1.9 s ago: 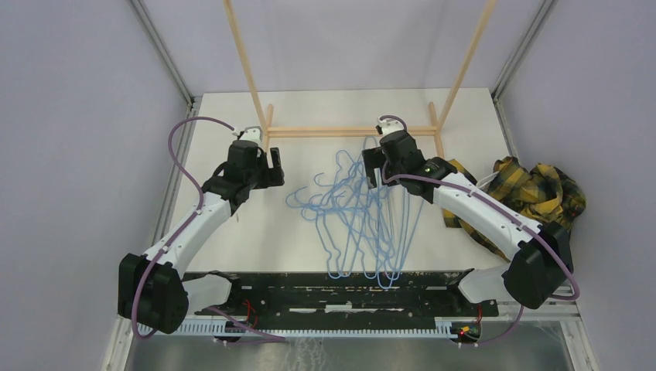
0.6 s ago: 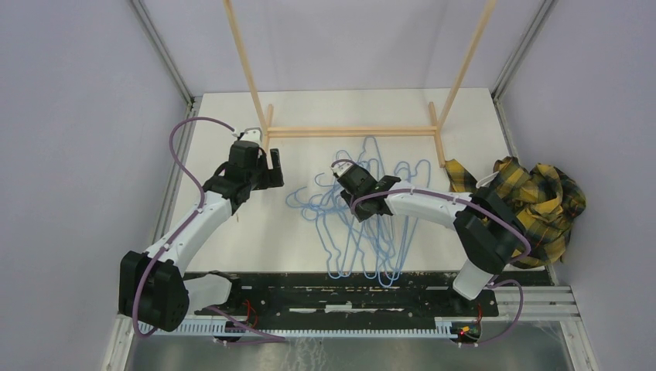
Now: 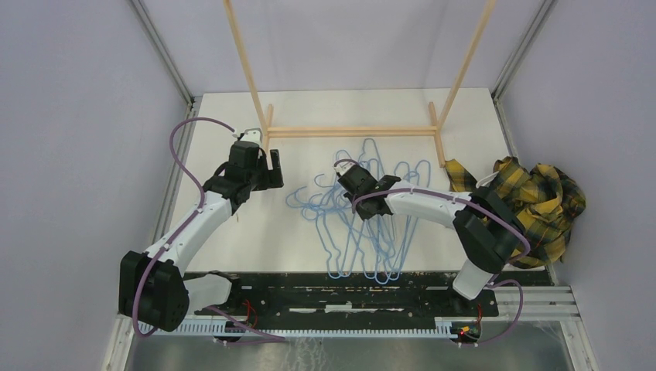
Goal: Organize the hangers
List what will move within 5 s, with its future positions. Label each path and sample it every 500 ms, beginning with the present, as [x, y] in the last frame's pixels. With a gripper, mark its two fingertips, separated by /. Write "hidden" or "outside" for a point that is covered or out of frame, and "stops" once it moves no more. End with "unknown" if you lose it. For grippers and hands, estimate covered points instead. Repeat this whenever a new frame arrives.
blue wire hanger: [367, 196] [358, 189] [362, 200] [362, 200] [363, 192] [369, 156] [369, 95] [357, 60] [358, 44] [370, 34] [383, 27]
robot's right gripper: [367, 211]/[367, 211] [363, 208]/[363, 208] [350, 221]/[361, 214] [342, 216]/[353, 209] [346, 212]/[346, 212] [358, 183]/[358, 183] [352, 96]/[352, 96] [339, 70]/[339, 70] [341, 64]/[341, 64] [354, 45]/[354, 45] [372, 41]/[372, 41]

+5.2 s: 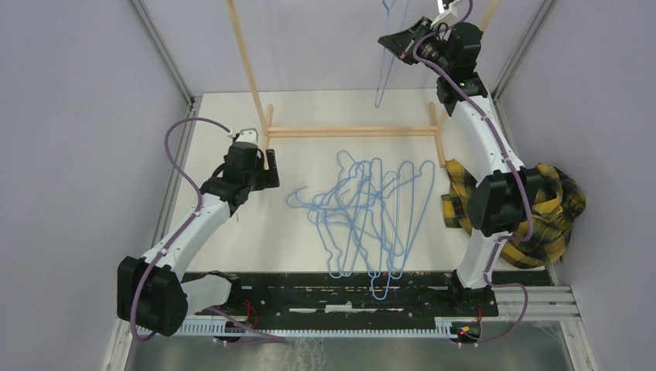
blue wire hanger: [391, 25] [405, 31] [400, 49] [405, 25] [401, 46] [398, 43] [394, 40] [396, 31] [393, 43] [394, 37] [398, 39]
blue wire hanger: [369, 215] [369, 215] [369, 215] [369, 215] [369, 215] [369, 215] [368, 215] [362, 213] [355, 211] stops
robot's right gripper: [383, 40]/[383, 40] [399, 53]/[408, 59] [432, 59]/[455, 61] [363, 175]/[380, 168] [367, 243]/[378, 236] [357, 255]/[367, 248] [356, 249]/[359, 247] [362, 238]/[362, 238] [348, 234]/[349, 233] [347, 231]/[355, 226] [347, 237]/[350, 235]

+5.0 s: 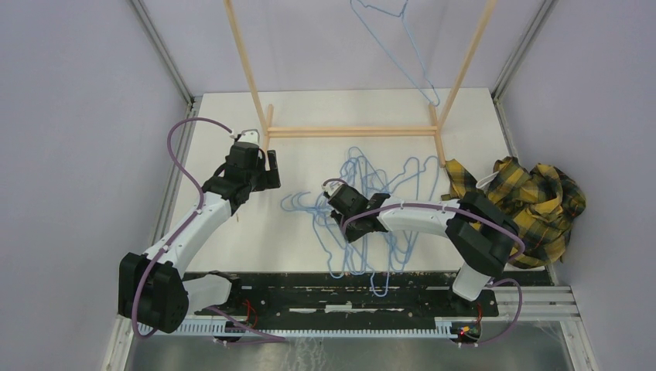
blue wire hanger: [370, 232] [364, 208] [344, 137] [316, 69] [315, 36] [327, 28] [338, 26] [339, 31] [330, 40] [333, 38] [335, 38]
robot's right gripper: [347, 237]/[350, 235] [348, 227]/[348, 227] [329, 153]/[329, 153] [291, 70]/[291, 70] [298, 44]/[298, 44] [318, 21]/[318, 21] [327, 23]/[327, 23] [336, 23]/[337, 25] [350, 48]/[367, 53] [348, 167]/[364, 160] [382, 208]/[392, 205]

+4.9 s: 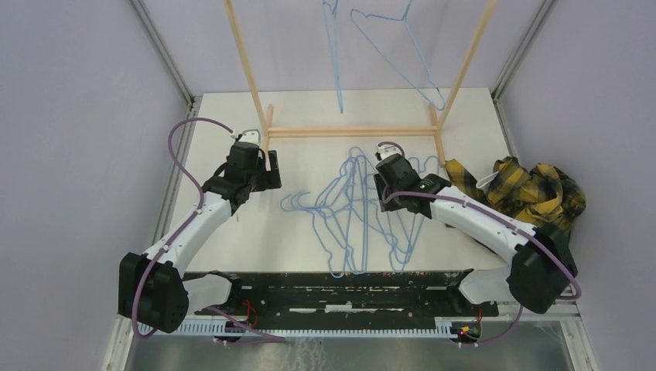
blue wire hanger: [334, 38] [341, 37] [344, 39] [347, 41] [347, 40] [345, 38] [341, 38] [337, 39] [343, 41] [337, 40] [337, 40]
blue wire hanger: [398, 207] [398, 207] [392, 205] [380, 202] [372, 206] [364, 211] [364, 212] [365, 212] [361, 202] [352, 191] [377, 165]
blue wire hanger: [409, 204] [409, 204] [405, 204] [396, 204] [390, 205] [384, 206] stops
robot's right gripper: [381, 204]/[392, 201] [383, 222]/[392, 220] [391, 221]/[391, 221] [379, 210]/[379, 210] [371, 208]/[371, 208] [373, 213]/[382, 210] [355, 238]/[361, 233] [349, 240]/[354, 235] [347, 218]/[347, 218] [333, 206]/[333, 206] [384, 189]/[384, 189]

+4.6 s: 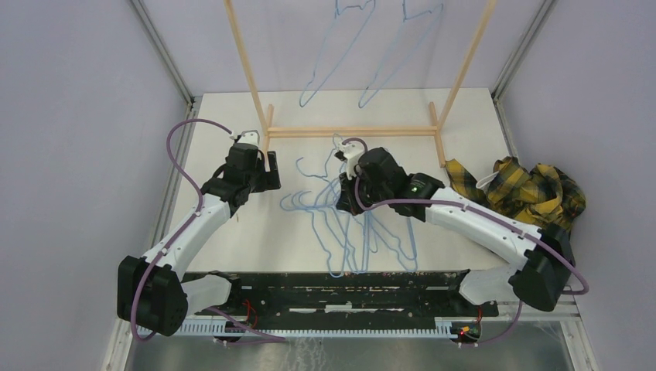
blue wire hanger: [401, 43] [400, 42] [398, 40] [395, 37] [396, 38] [390, 35] [373, 35] [360, 36] [350, 39] [343, 39] [342, 40]
blue wire hanger: [352, 188] [386, 158] [417, 115] [426, 52] [425, 28] [416, 29] [384, 34] [369, 35] [359, 38] [353, 39] [348, 42]
robot's right gripper: [338, 205]/[338, 205] [390, 182]/[390, 182] [400, 114]/[400, 114] [412, 58]/[412, 58] [415, 33]/[415, 33] [411, 41]/[411, 41] [370, 47]/[370, 47] [345, 45]/[345, 45] [326, 51]/[326, 51] [331, 80]/[344, 83] [358, 104]/[380, 101]

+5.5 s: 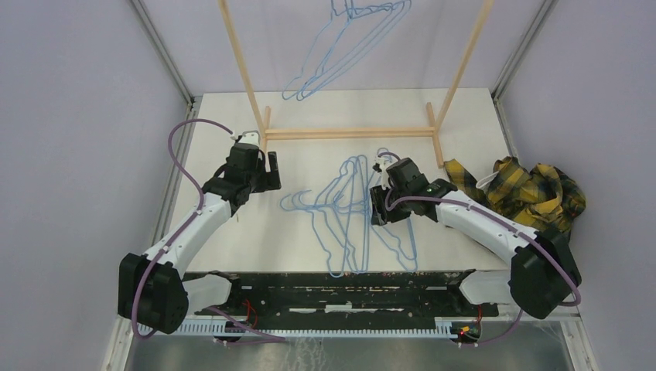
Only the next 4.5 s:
blue wire hanger: [385, 209] [385, 209] [386, 209] [396, 201] [416, 175] [408, 131] [402, 83] [396, 42] [393, 36] [382, 38]
robot's right gripper: [372, 222]/[384, 218] [371, 229]/[380, 227] [371, 227]/[372, 227] [373, 208]/[373, 208] [397, 177]/[397, 177] [393, 136]/[393, 136] [389, 86]/[389, 86] [387, 40]/[387, 40] [385, 36]/[385, 36] [384, 50]/[387, 57]

